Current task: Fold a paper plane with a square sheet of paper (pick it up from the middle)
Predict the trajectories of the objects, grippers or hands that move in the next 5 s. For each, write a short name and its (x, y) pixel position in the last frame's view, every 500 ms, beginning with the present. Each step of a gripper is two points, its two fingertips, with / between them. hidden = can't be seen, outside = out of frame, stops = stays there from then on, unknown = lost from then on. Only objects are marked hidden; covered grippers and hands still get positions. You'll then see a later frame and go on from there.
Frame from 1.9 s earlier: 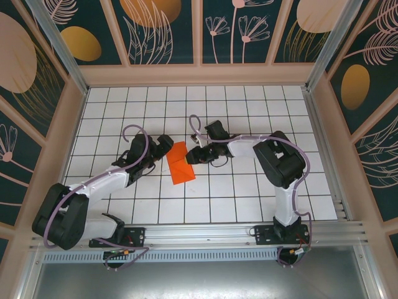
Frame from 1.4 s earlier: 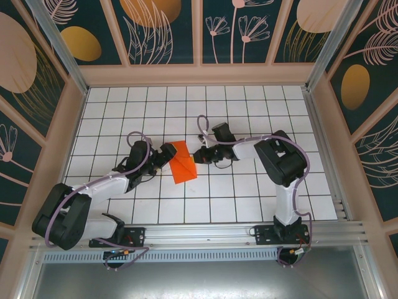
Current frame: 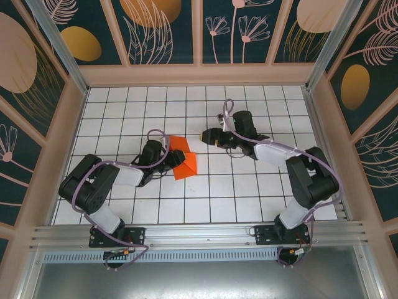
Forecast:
orange sheet of paper: (182, 158) (172, 150) (155, 142) (155, 144) (167, 146) (171, 148) (175, 151) (186, 156) (195, 161) stops
robot's left gripper: (182, 157)/(185, 156) (177, 146)/(177, 146) (156, 132)/(157, 132) (166, 150)/(167, 151) (180, 146)/(193, 147) (158, 132)/(177, 124) (129, 152)/(146, 139) (131, 155)/(148, 142) (153, 152)/(164, 145) (185, 150)/(188, 148) (187, 157)/(187, 157)
robot's right gripper: (200, 138)/(207, 139) (210, 129)/(220, 131) (228, 126)/(242, 130) (236, 127)/(250, 132) (236, 129)/(250, 134) (212, 134)/(215, 135) (170, 145)/(171, 145) (171, 149)/(172, 149) (191, 159)/(197, 158) (212, 155)/(221, 158) (210, 162)/(217, 166)

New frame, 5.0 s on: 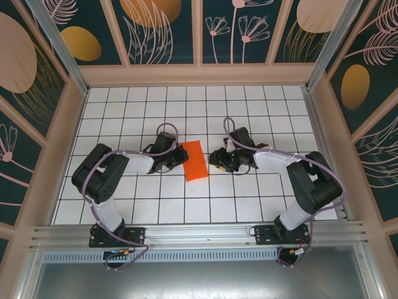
robot's left gripper: (187, 157)/(187, 157) (186, 157)/(187, 156) (186, 157)/(187, 156) (186, 157)/(187, 156) (185, 148)/(187, 147) (181, 149)/(183, 148) (183, 152)/(184, 152) stops
robot's right gripper: (209, 162)/(217, 166) (205, 172)/(212, 175) (202, 171)/(208, 174) (204, 172)/(205, 172) (200, 166)/(200, 166) (201, 168)/(201, 169) (200, 167)/(200, 167) (190, 162)/(190, 162) stops

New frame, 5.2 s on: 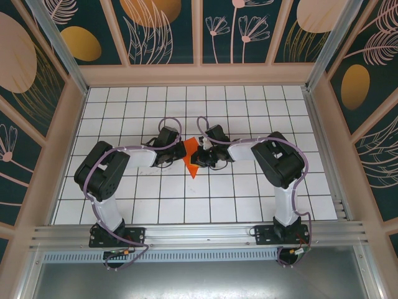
robot's left gripper: (183, 152)/(184, 152) (184, 152)/(184, 152) (184, 151)/(184, 151) (184, 151)/(185, 151) (184, 151)/(185, 151) (181, 151)/(184, 151) (180, 149)/(181, 148) (187, 156)/(188, 156) (186, 159)/(187, 159) (186, 159)/(187, 159) (187, 162)/(187, 162)

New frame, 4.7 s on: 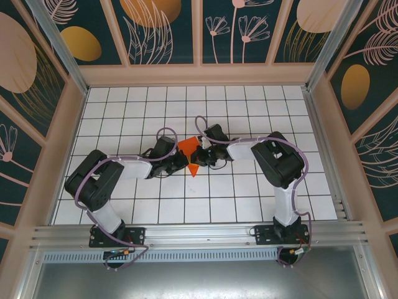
robot's left gripper: (187, 162)/(187, 162) (187, 162)/(187, 162) (187, 162)/(187, 161) (187, 161)/(187, 161) (187, 161)/(187, 161) (186, 157)/(188, 156) (199, 165)/(200, 164) (197, 169)/(197, 168) (196, 168)/(197, 167) (196, 167)/(197, 167) (195, 171)/(195, 171)
robot's right gripper: (191, 162)/(191, 162) (191, 162)/(191, 163) (191, 162)/(191, 162) (197, 156)/(198, 156) stops

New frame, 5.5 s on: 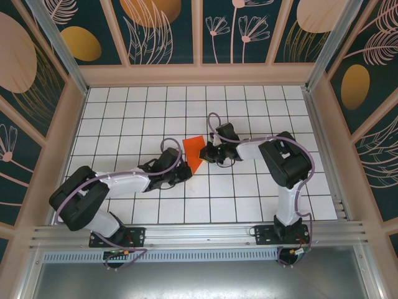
robot's left gripper: (190, 173)/(191, 173) (194, 168)/(195, 168) (194, 170)/(194, 169) (194, 170)/(194, 170) (193, 170)/(194, 170) (189, 171)/(190, 171) (191, 159)/(192, 159) (189, 161)/(189, 161) stops
robot's right gripper: (200, 157)/(200, 157) (200, 157)/(200, 157) (202, 155)/(202, 155) (199, 162)/(199, 162) (207, 154)/(207, 154) (218, 144)/(219, 144) (210, 152)/(214, 155) (206, 157)/(212, 160) (204, 156)/(209, 158) (202, 156)/(206, 158) (202, 158)/(202, 158)

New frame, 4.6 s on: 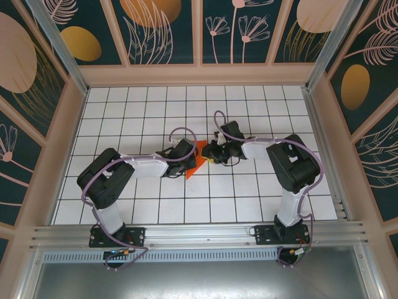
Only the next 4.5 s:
orange sheet of paper: (197, 156) (197, 155) (206, 146) (212, 148) (214, 150) (214, 152) (215, 153) (215, 154) (215, 156) (215, 160)
robot's left gripper: (189, 161)/(189, 161) (185, 156)/(190, 155) (169, 144)/(185, 140) (185, 146)/(201, 151) (198, 151)/(211, 159) (205, 154)/(215, 163) (211, 156)/(215, 160) (212, 158)/(213, 159) (213, 162)/(214, 162) (211, 163)/(212, 163)
robot's right gripper: (201, 156)/(205, 158) (202, 158)/(202, 158) (211, 142)/(211, 142) (213, 146)/(214, 146) (219, 154)/(219, 154) (220, 154)/(220, 154) (218, 154)/(218, 154) (218, 145)/(225, 153) (223, 147)/(229, 153) (220, 149)/(226, 155)

